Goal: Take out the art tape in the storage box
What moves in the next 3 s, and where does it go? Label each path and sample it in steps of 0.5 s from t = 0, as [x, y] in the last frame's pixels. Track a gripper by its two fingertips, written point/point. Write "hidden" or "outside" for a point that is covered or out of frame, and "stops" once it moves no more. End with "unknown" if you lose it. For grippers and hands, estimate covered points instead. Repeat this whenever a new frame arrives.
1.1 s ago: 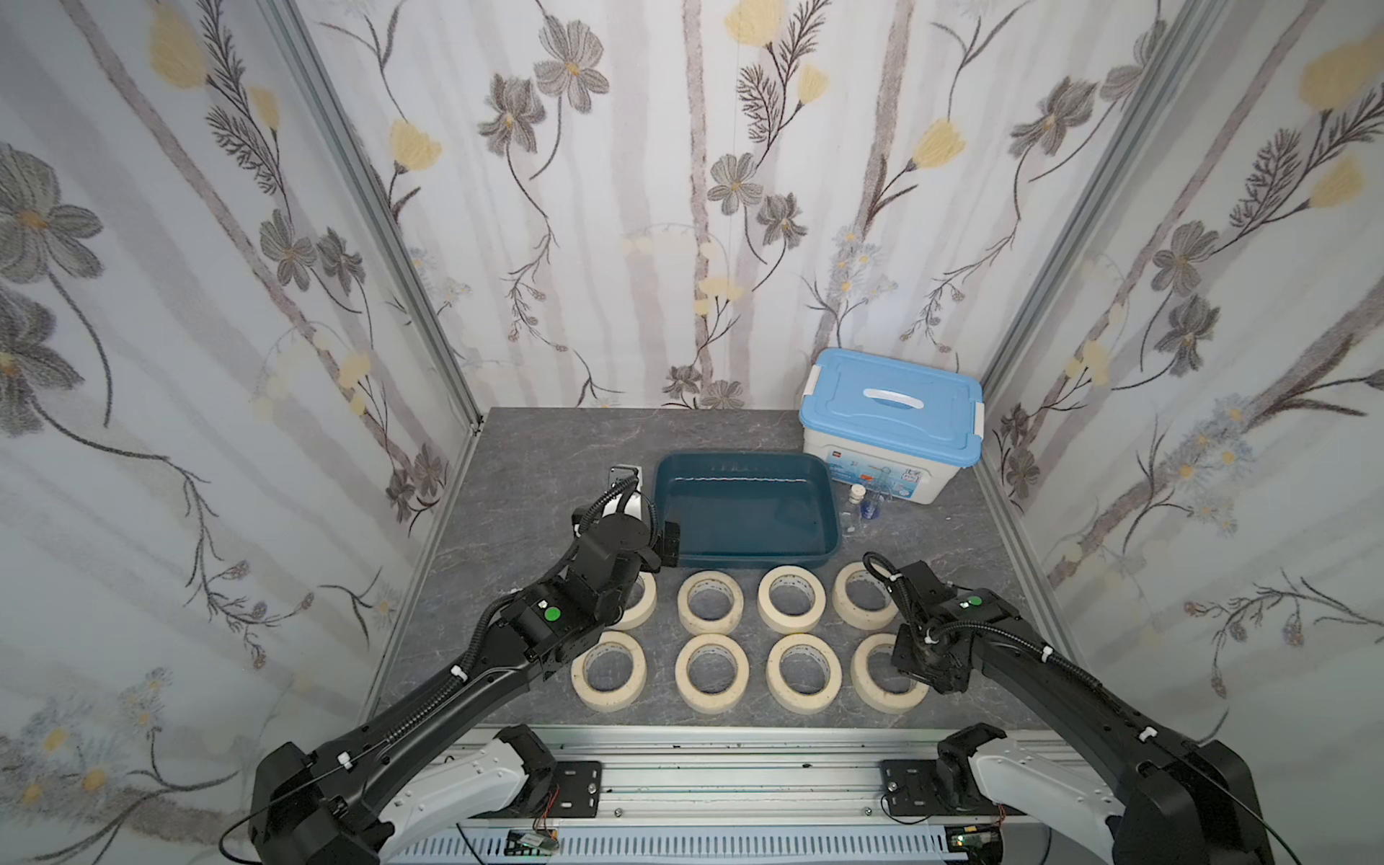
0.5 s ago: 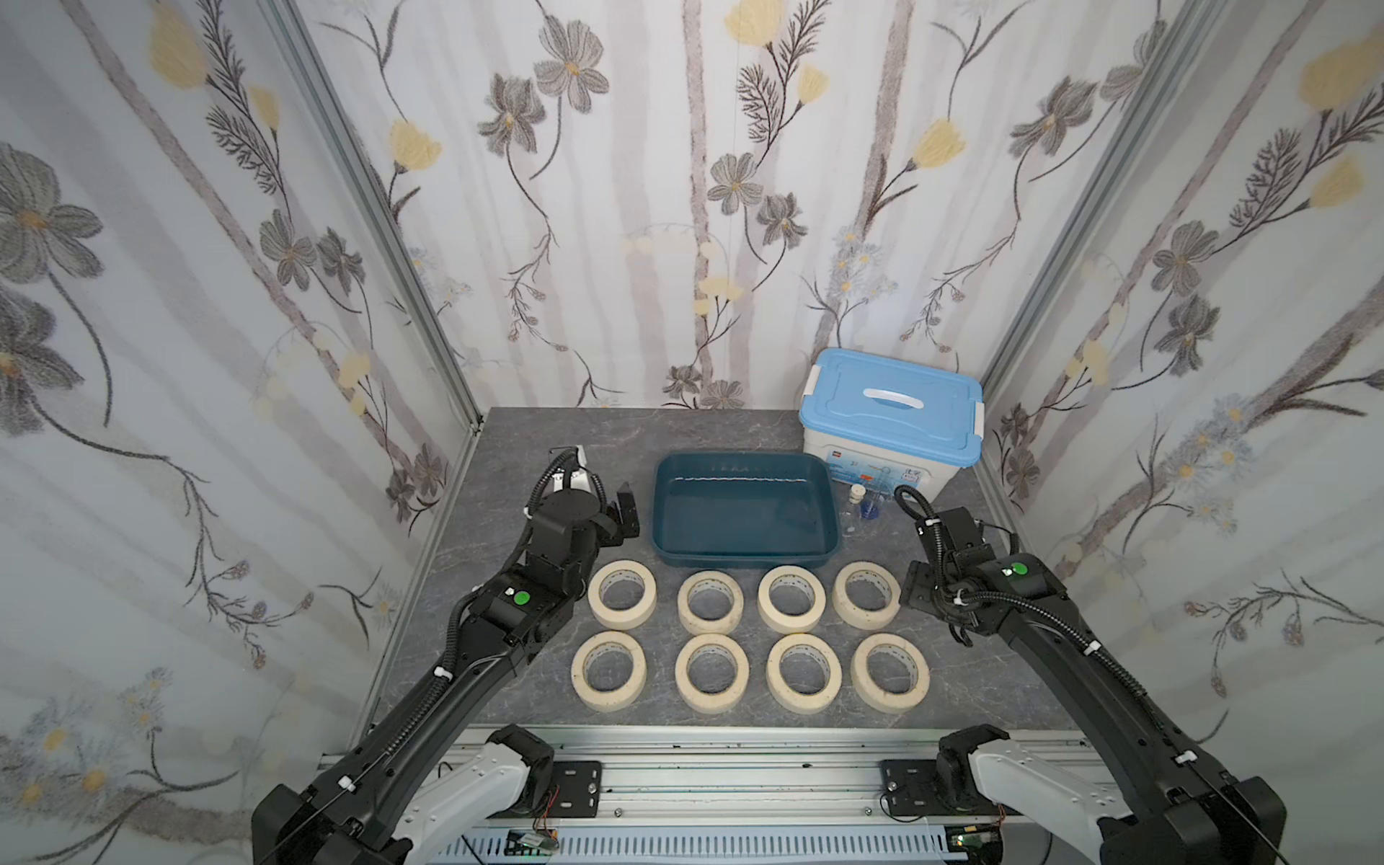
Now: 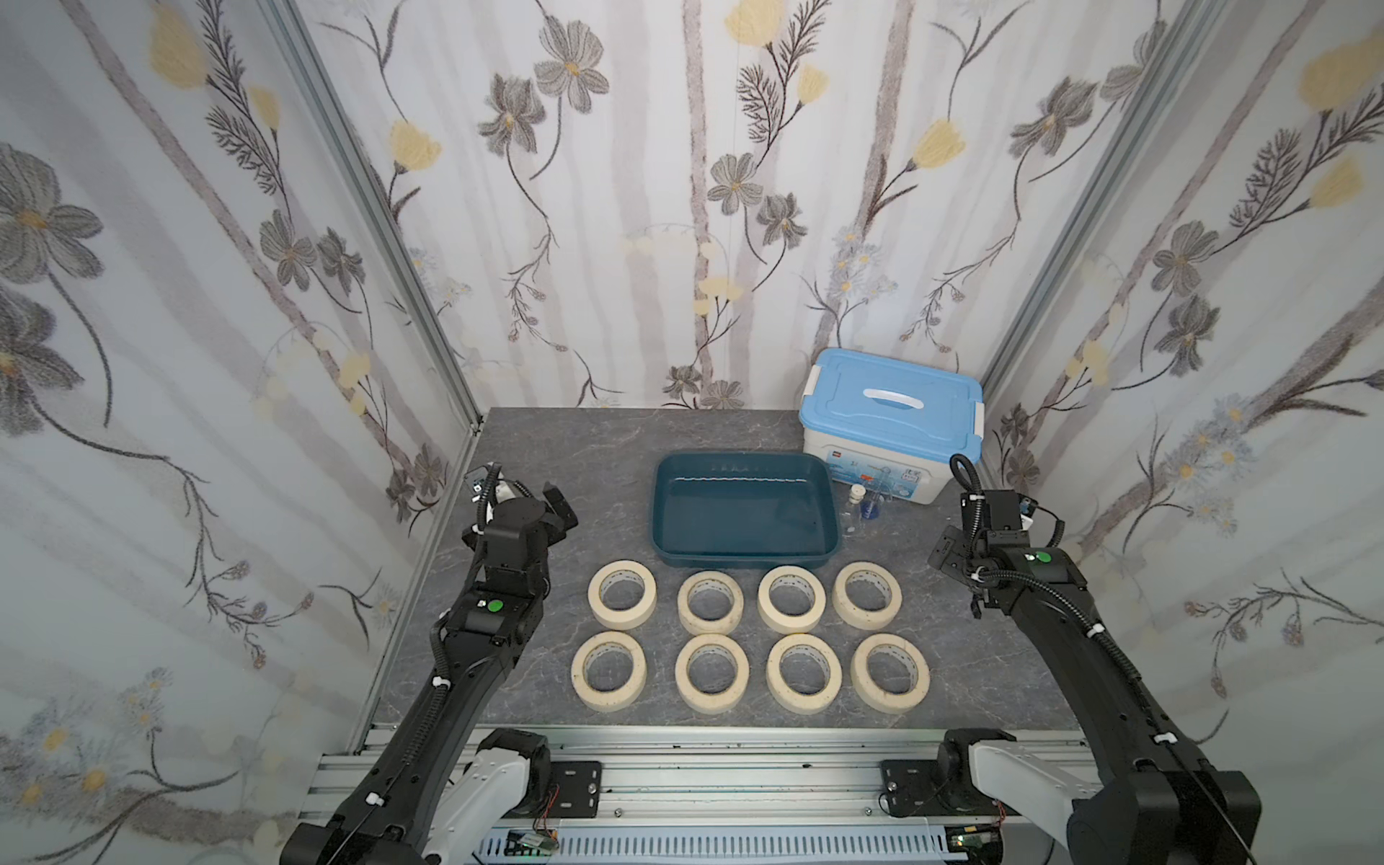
left gripper: [478, 487]/[504, 480] [491, 506]/[519, 502] [510, 517]/[536, 515] [522, 517]/[548, 516] stops
right gripper: [993, 532]/[1023, 528] [951, 525]/[980, 525] [930, 521]/[958, 523] [918, 522]/[945, 523] [906, 521]/[932, 521] [896, 510]/[921, 510] [889, 508]/[913, 508]

